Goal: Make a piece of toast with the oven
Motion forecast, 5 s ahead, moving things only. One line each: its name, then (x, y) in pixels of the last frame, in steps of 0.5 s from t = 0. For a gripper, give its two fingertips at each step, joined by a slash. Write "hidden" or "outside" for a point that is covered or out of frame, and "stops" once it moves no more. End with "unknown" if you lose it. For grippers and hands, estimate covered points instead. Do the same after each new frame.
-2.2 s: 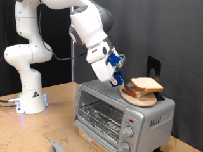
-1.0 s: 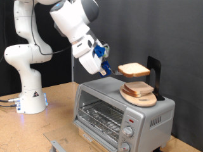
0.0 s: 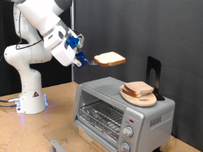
slice of white bread: (110, 59) (97, 71) (84, 83) (71, 95) (69, 110) (69, 121) (72, 125) (77, 123) (86, 118) (94, 113) (100, 110)
metal spatula with blue grip block: (86, 60) (72, 72) (58, 83) (45, 94) (43, 108) (43, 119) (47, 123) (52, 121) (62, 116) (72, 111) (79, 108)
gripper: (81, 64)/(82, 58) (61, 77)/(65, 70) (42, 93)/(47, 85) (37, 98)/(42, 90) (32, 113)/(38, 104) (35, 123)/(40, 114) (40, 126)/(45, 118) (47, 126)/(51, 117) (62, 120)/(65, 112) (67, 114)/(69, 106) (74, 110)/(76, 103)

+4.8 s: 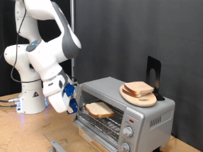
slice of white bread: (99, 110) (101, 111) (99, 115) (98, 115) (100, 114) (105, 113) (108, 112) stops
metal spatula with blue grip block: (78, 108) (80, 108) (76, 111) (72, 112) (72, 111) (77, 110) (80, 110) (76, 105) (70, 97) (64, 88) (67, 80)
gripper: (72, 110)/(73, 104) (75, 110)/(76, 104) (70, 114)/(73, 107) (65, 115)/(67, 108) (66, 113)/(69, 106) (72, 112)/(74, 106) (77, 111)/(78, 105) (66, 114)/(67, 108) (52, 112)/(54, 104) (56, 101)/(57, 92) (58, 81)/(58, 74)

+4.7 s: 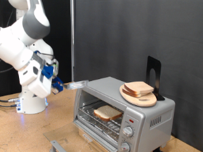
metal spatula with blue grip block: (62, 85) (71, 76) (81, 67) (97, 64) (106, 69) (110, 76) (112, 79) stops
gripper: (57, 91)/(58, 83) (59, 81)/(59, 73) (77, 73)/(76, 66) (95, 68)/(93, 62) (105, 72)/(103, 66) (107, 81)/(106, 75) (109, 82)/(107, 75) (109, 82)/(106, 73) (109, 77)/(105, 70) (105, 72)/(103, 63) (99, 71)/(97, 62)

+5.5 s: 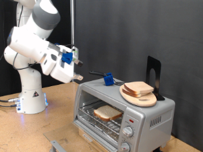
gripper: (82, 77)/(82, 66) (67, 80)/(66, 67) (62, 83)/(61, 68) (50, 80)/(50, 66) (47, 84)/(49, 65) (47, 86)/(51, 66) (37, 102)/(45, 83) (29, 118)/(39, 98) (28, 121)/(39, 102) (24, 132)/(36, 113) (31, 140)/(42, 122)

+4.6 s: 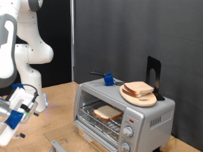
glass oven door with grey handle: (76, 142) (76, 142) (76, 142) (76, 142) (78, 137) (80, 131) (87, 122) (99, 116) stops
gripper: (25, 134)/(37, 116) (32, 141)/(44, 122) (41, 141)/(52, 124) (49, 138)/(59, 121) (52, 125)/(59, 107) (56, 116)/(62, 97) (65, 105)/(70, 87) (73, 96)/(77, 78) (68, 96)/(73, 79) (64, 91)/(69, 73) (69, 91)/(71, 71)

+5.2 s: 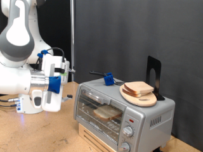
gripper: (72, 96)/(75, 75) (76, 99)/(79, 78) (84, 113)/(86, 90) (91, 130)/(95, 105) (91, 134)/(92, 109) (97, 148)/(97, 122) outside/(102, 130) outside/(112, 135) outside/(115, 134) outside/(119, 138) (122, 150)/(122, 146)

